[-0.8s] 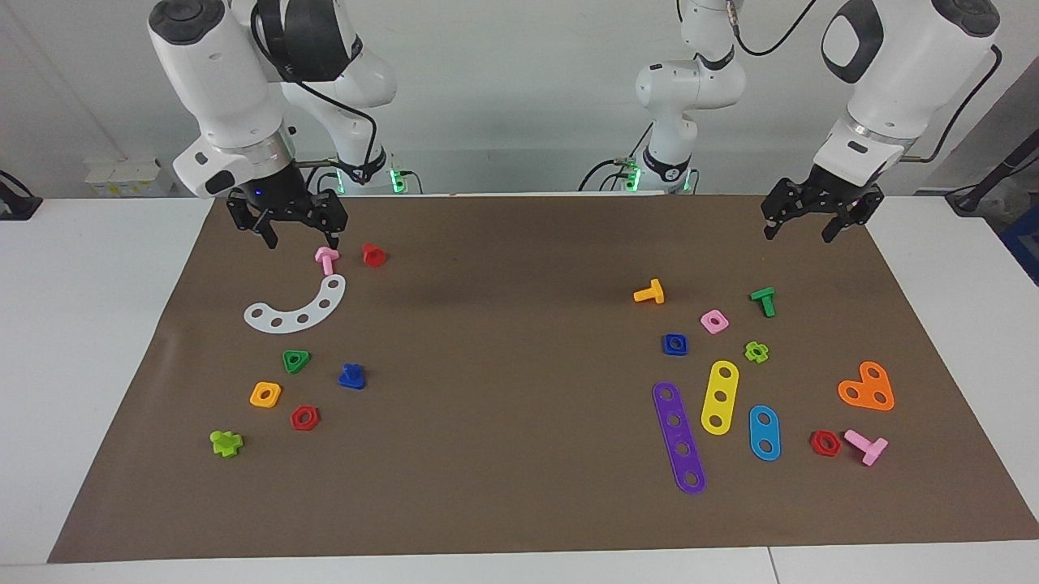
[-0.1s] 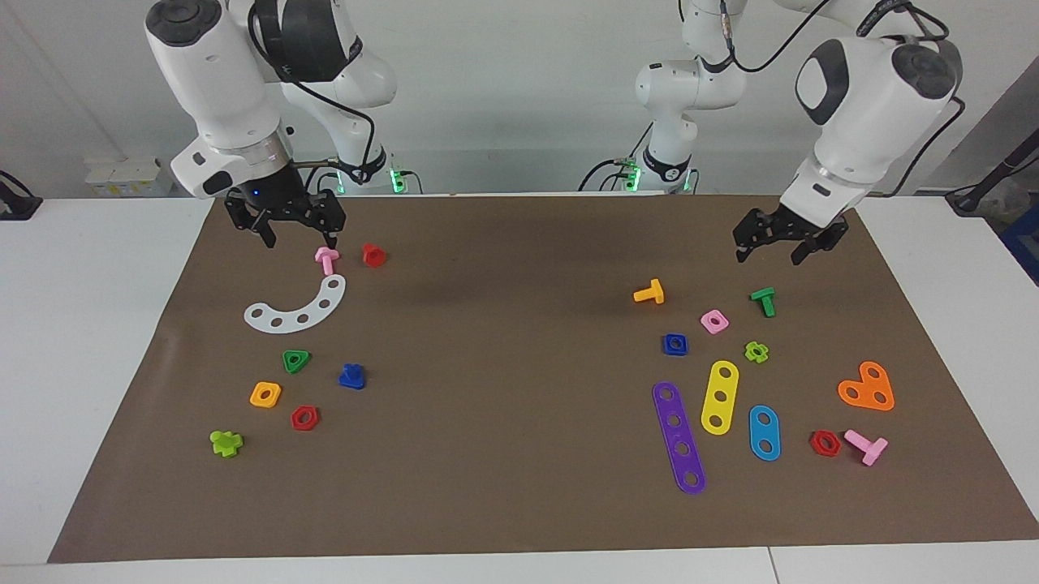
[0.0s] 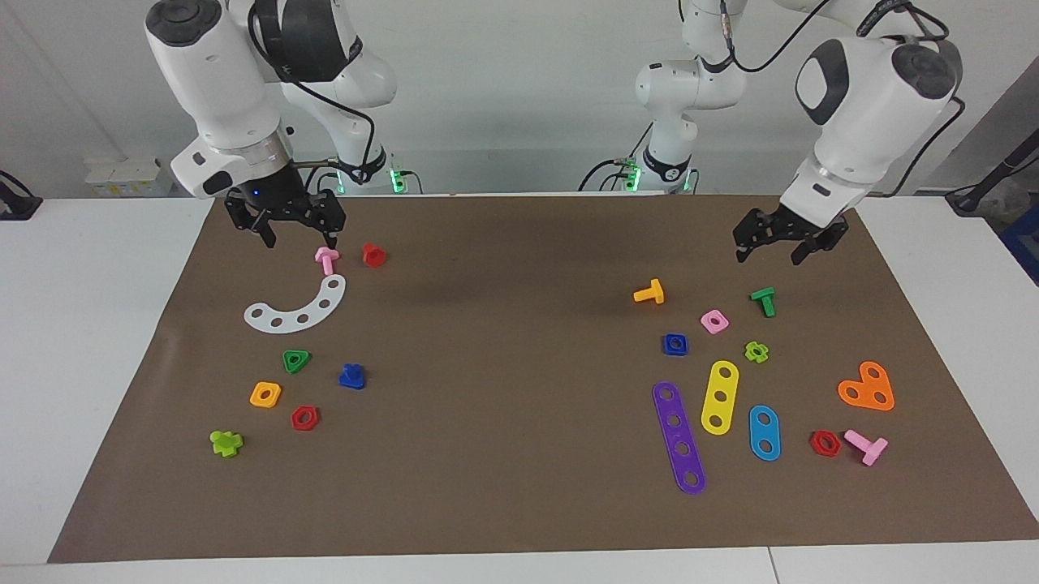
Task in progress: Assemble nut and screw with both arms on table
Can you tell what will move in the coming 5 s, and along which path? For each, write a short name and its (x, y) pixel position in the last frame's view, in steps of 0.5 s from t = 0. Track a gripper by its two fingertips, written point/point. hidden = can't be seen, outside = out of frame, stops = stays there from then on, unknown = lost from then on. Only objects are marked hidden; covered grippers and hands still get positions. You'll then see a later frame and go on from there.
blue screw: (352, 376) (352, 376) (352, 376) (352, 376) (352, 376) (352, 376) (375, 370) (432, 351) (496, 326) (523, 316) (524, 316)
blue square nut: (674, 344) (674, 344) (674, 344) (674, 344) (676, 345) (677, 346) (683, 348) (698, 352) (690, 353) (655, 350) (615, 341)
robot's left gripper: (739, 264)/(789, 265) (693, 328)/(739, 329) (658, 349)/(702, 353) (658, 345)/(698, 351) (668, 346)/(689, 350) (667, 347)/(689, 350) (671, 349)/(692, 351) (696, 354)/(719, 356) (682, 355)/(705, 357) (644, 353)/(667, 354) (602, 344)/(624, 345)
robot's right gripper: (275, 242)/(331, 244) (280, 260)/(335, 260) (298, 324)/(349, 325) (325, 369)/(371, 368) (326, 371)/(369, 369) (341, 376)/(357, 374) (355, 371)/(365, 370) (445, 342)/(455, 343) (508, 313)/(517, 314) (519, 310)/(532, 312) (479, 301)/(523, 309)

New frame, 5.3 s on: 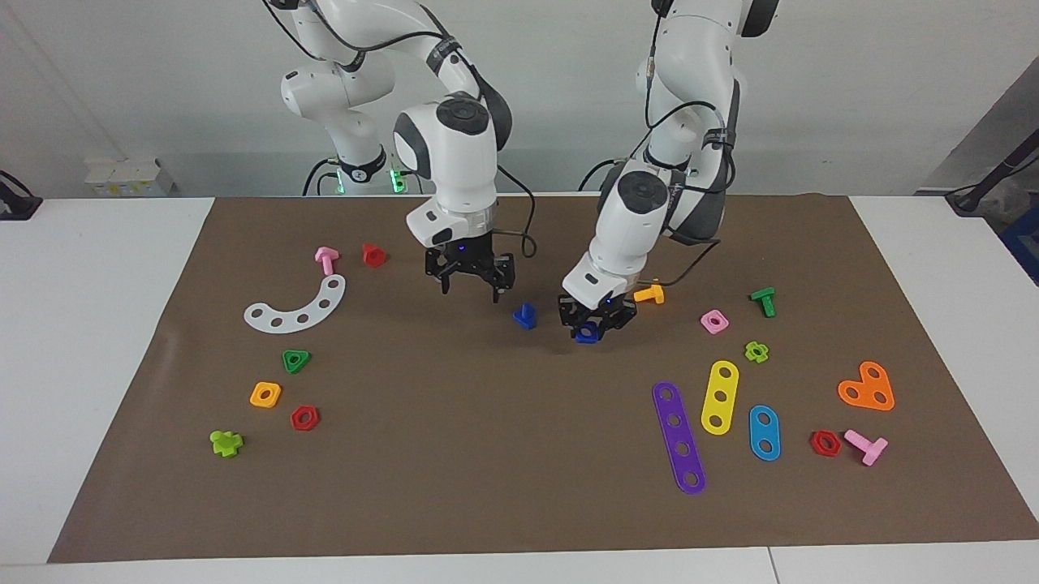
blue square nut: (588, 334) (541, 313) (528, 305) stops
robot's left gripper: (573, 335)/(596, 336) (528, 314)/(550, 316) (515, 307)/(537, 310) (517, 310)/(539, 313) (516, 312)/(537, 315) (513, 311)/(538, 315) (504, 310)/(548, 316) (570, 320)/(613, 324) (649, 283)/(693, 290) (709, 249)/(758, 253) (749, 210)/(804, 211)
robot's right gripper: (442, 290)/(489, 298) (323, 272)/(375, 275) (261, 253)/(317, 253) (256, 240)/(314, 239) (264, 244)/(322, 244) (269, 244)/(327, 244) (270, 239)/(328, 242) (270, 231)/(327, 234) (267, 227)/(324, 230) stops

